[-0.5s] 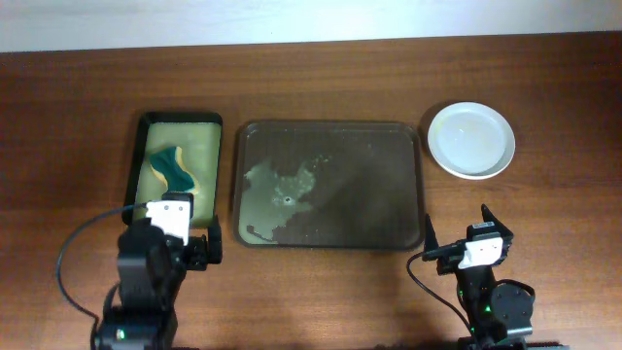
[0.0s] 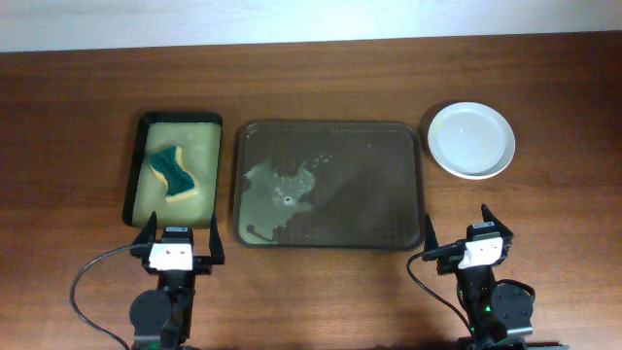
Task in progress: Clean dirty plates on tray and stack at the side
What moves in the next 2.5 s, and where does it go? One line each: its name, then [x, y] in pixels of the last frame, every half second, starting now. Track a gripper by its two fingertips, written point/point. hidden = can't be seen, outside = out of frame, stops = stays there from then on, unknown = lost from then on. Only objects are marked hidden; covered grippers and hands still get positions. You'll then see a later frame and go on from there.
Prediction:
robot's left gripper: [156, 214]/[211, 214] [154, 222]/[209, 221] [149, 225]/[202, 219] stops

